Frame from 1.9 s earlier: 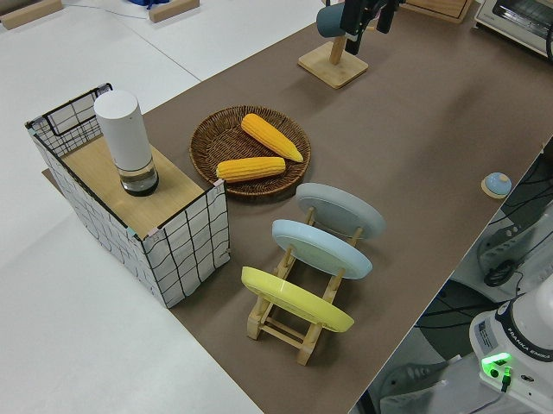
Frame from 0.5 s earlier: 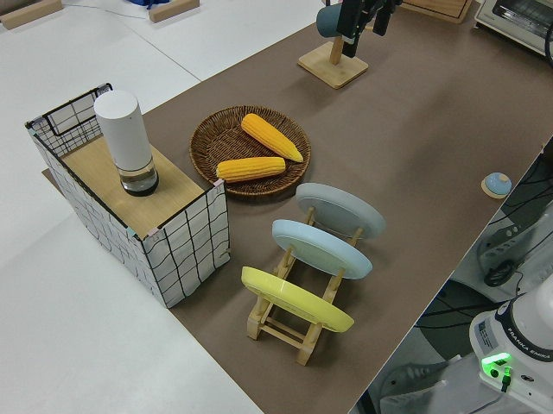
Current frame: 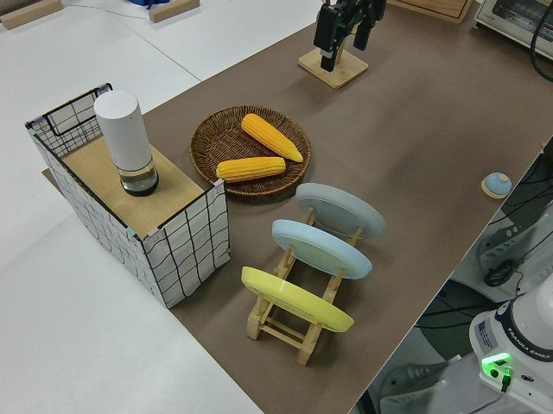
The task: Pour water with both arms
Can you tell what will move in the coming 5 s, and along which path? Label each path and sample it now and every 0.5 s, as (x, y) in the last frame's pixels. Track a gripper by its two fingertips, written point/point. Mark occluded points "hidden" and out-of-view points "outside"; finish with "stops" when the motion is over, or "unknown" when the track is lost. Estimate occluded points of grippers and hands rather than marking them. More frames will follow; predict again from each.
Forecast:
robot's left gripper: (357, 51)/(327, 69) (325, 68)/(290, 88) (288, 94)/(247, 116) (266, 112)/(220, 139) (236, 132)/(187, 161) (203, 136)/(154, 167) (178, 143)/(131, 174) (160, 147)/(114, 176) (157, 139)/(111, 166) (158, 137)/(113, 164) (152, 138)/(107, 165)
robot's right gripper: outside outside outside outside outside outside outside/(370, 1) outside/(367, 1) outside stops

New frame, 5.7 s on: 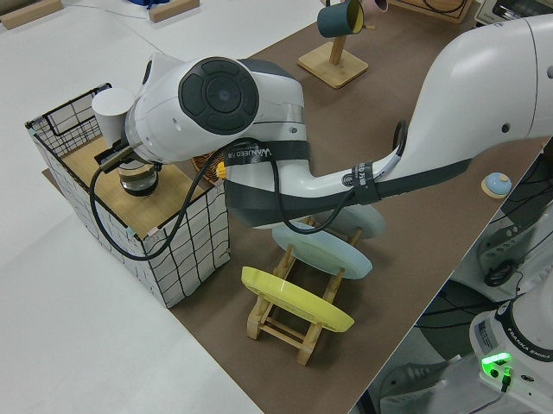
white and clear water bottle: (126, 142) (126, 142) (126, 142) (125, 140) (123, 133) (121, 127) (122, 116) (131, 97) (156, 80) (204, 67) (252, 54)
robot's left gripper: (142, 141)/(112, 159) (141, 140)/(112, 159) (141, 140)/(112, 159) (141, 140)/(112, 159) (141, 139)/(112, 158) (134, 125)/(104, 145) (141, 115)/(111, 134) (150, 98)/(119, 118) (160, 80)/(127, 100) (197, 50)/(165, 69) (265, 50)/(239, 69)

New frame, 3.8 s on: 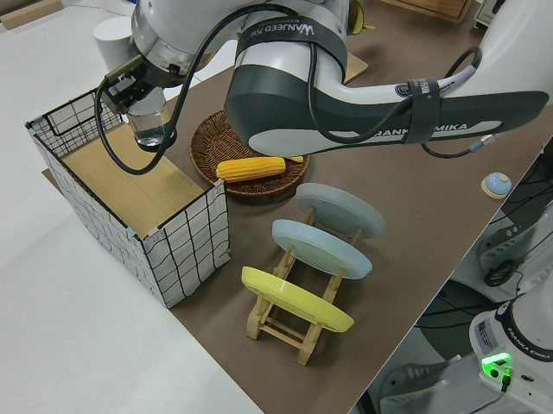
white and clear water bottle: (137, 85) (184, 72) (232, 59) (279, 59) (319, 81) (340, 79) (362, 78) (369, 82) (372, 88) (374, 95) (382, 98)
pink mug: hidden hidden hidden hidden (421, 36) (409, 56) (397, 77) (386, 94) (375, 111) (364, 128) (362, 131)
robot's left gripper: (155, 87)/(123, 107) (177, 61)/(144, 81) (235, 46)/(207, 66) (298, 61)/(275, 79) (325, 86)/(305, 104) (338, 88)/(320, 104) (369, 80)/(354, 95) (379, 84)/(364, 98) (382, 88)/(366, 104) (379, 97)/(364, 112) (382, 99)/(366, 114)
robot's right gripper: outside outside outside (445, 3)/(444, 3) (430, 31)/(429, 31) (407, 65)/(406, 64) (393, 100)/(391, 100) (386, 120)/(384, 120) (383, 126)/(381, 126) (389, 125)/(375, 124) (394, 114)/(369, 110)

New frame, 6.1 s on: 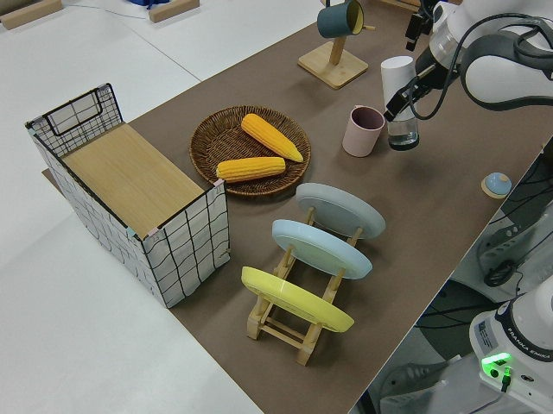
white and clear water bottle: (400, 103) (406, 112) (402, 119) (398, 126) (399, 129) stops
robot's left gripper: (407, 108)/(391, 119) (410, 118)/(394, 128) (405, 123)/(389, 133) (403, 130)/(388, 140) (405, 130)/(390, 140) (408, 136)/(392, 146) stops
robot's right gripper: (421, 25)/(409, 41) outside outside outside outside outside stops

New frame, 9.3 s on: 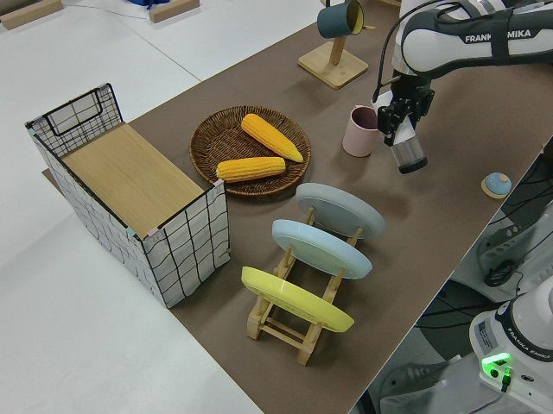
white and clear water bottle: (400, 131) (400, 131) (387, 117) (368, 95) (351, 67) (323, 43) (269, 35) (214, 26) (162, 62) (130, 108) (120, 136)
robot's left gripper: (409, 137)/(391, 146) (409, 134)/(392, 145) (393, 122)/(380, 134) (372, 102)/(360, 116) (353, 64)/(342, 79) (318, 42)/(306, 57) (270, 44)/(255, 59) (207, 27)/(185, 44) (169, 72)/(141, 93) (141, 117)/(110, 139) (137, 136)/(106, 155)

